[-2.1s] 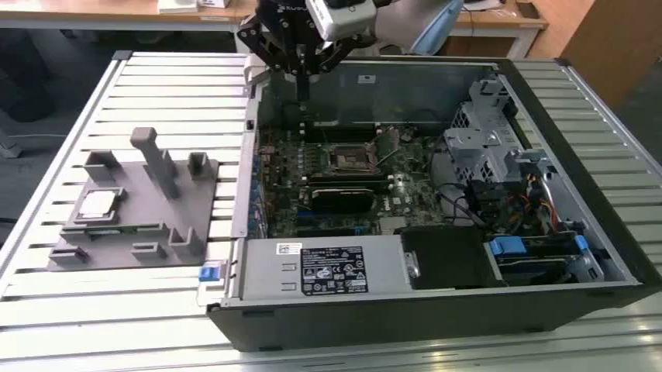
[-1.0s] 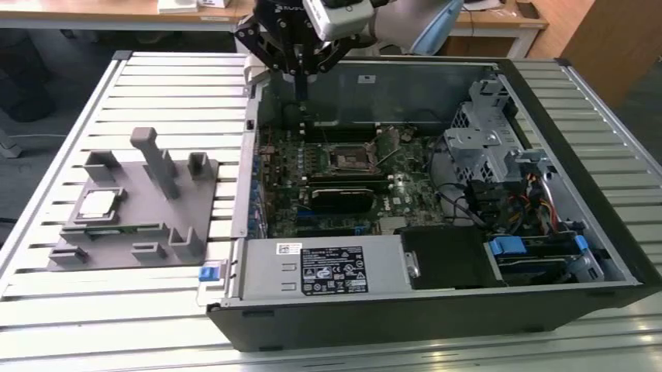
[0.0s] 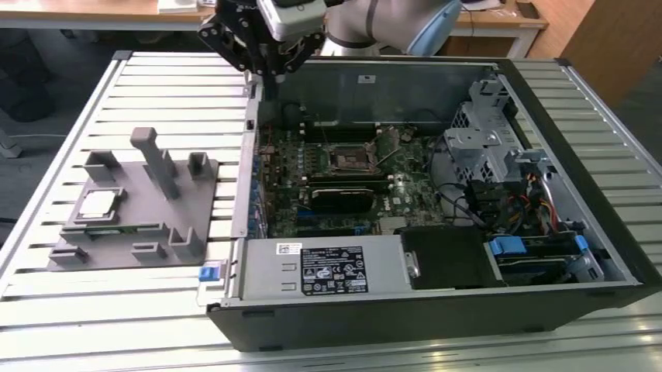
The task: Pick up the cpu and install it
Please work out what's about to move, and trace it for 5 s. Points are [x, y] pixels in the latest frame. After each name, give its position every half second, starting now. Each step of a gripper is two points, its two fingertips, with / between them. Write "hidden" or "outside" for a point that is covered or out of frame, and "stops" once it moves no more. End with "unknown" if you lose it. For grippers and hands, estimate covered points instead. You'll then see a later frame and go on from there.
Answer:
gripper: [274, 102]/[273, 102] [255, 103]/[255, 103] [236, 103]/[236, 103] [217, 103]/[217, 103] [198, 104]/[198, 104] [179, 105]/[179, 105] [160, 105]/[159, 105] [141, 106]/[140, 106] [121, 108]/[121, 108] [103, 109]/[102, 109] [83, 111]/[82, 111]

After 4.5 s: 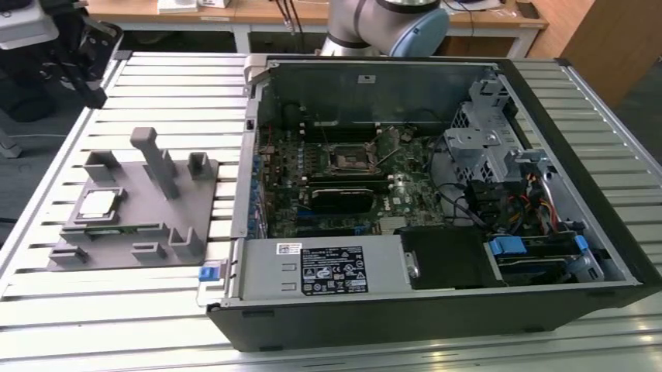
gripper: [103, 109]/[102, 109] [83, 111]/[82, 111] [65, 112]/[65, 112] [52, 113]/[51, 113] [42, 114]/[42, 114] [45, 120]/[44, 120] [50, 126]/[50, 126] [56, 131]/[55, 131] [59, 137]/[59, 137] [63, 142]/[63, 142] [70, 147]/[64, 147]

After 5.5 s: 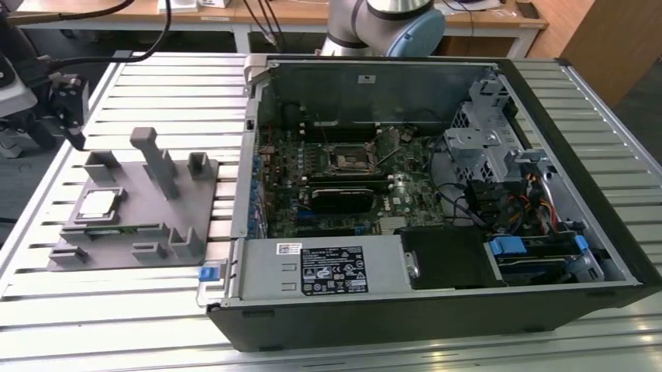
gripper: [83, 150]/[58, 152] [92, 153]/[54, 156] [101, 156]/[50, 159] [104, 160]/[54, 163] [106, 165]/[57, 167] [105, 169]/[56, 172] [106, 173]/[58, 176] [107, 177]/[59, 180] [108, 181]/[61, 184] [110, 185]/[64, 188] [112, 191]/[66, 193]

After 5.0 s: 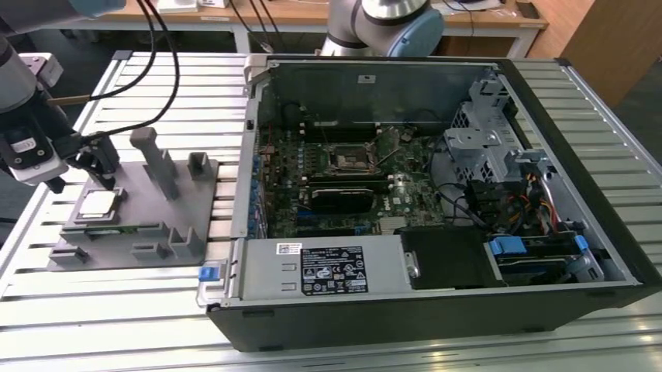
gripper: [112, 191]/[66, 193] [114, 195]/[69, 197] [117, 198]/[72, 200] [118, 201]/[74, 203] [119, 204]/[76, 206] [120, 206]/[77, 207] [118, 207]/[80, 208] [118, 207]/[81, 208] [117, 208]/[85, 209] [116, 208]/[87, 209] [113, 204]/[84, 205]

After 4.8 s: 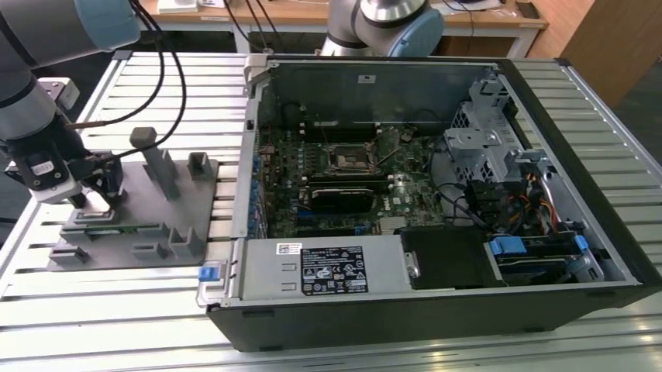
silver square CPU: [95, 202] [89, 194] [83, 187] [75, 178] [66, 168] [56, 158] [45, 147] [35, 136] [31, 127] [26, 118] [22, 109]
gripper: [114, 206]/[85, 207] [110, 200]/[80, 201] [104, 192]/[73, 193] [97, 182]/[65, 183] [89, 172]/[57, 173] [81, 162]/[47, 163] [73, 150]/[37, 151] [63, 138]/[26, 138] [53, 124]/[14, 125] [47, 115]/[7, 115] [56, 114]/[17, 115]

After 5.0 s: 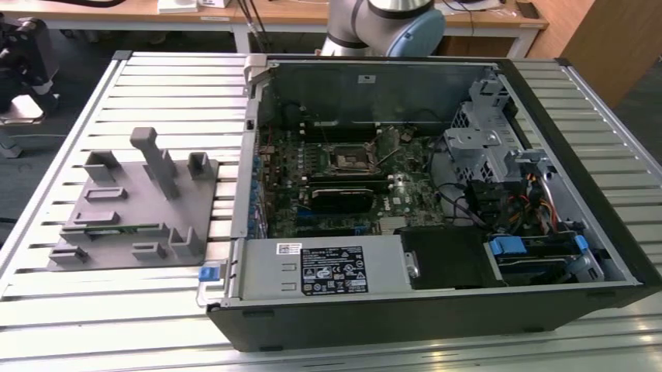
silver square CPU: [22, 109] [39, 108] [45, 104] [47, 100] [56, 100] [69, 100] [86, 100] [106, 99] [125, 99] [144, 99] [163, 98]
gripper: [56, 114]/[17, 115] [73, 114]/[34, 115] [78, 110]/[38, 110] [79, 106]/[39, 106] [90, 106]/[50, 106] [101, 106]/[61, 107] [116, 107]/[76, 107] [136, 106]/[98, 107] [155, 106]/[117, 106] [171, 105]/[133, 106] [190, 105]/[153, 106]

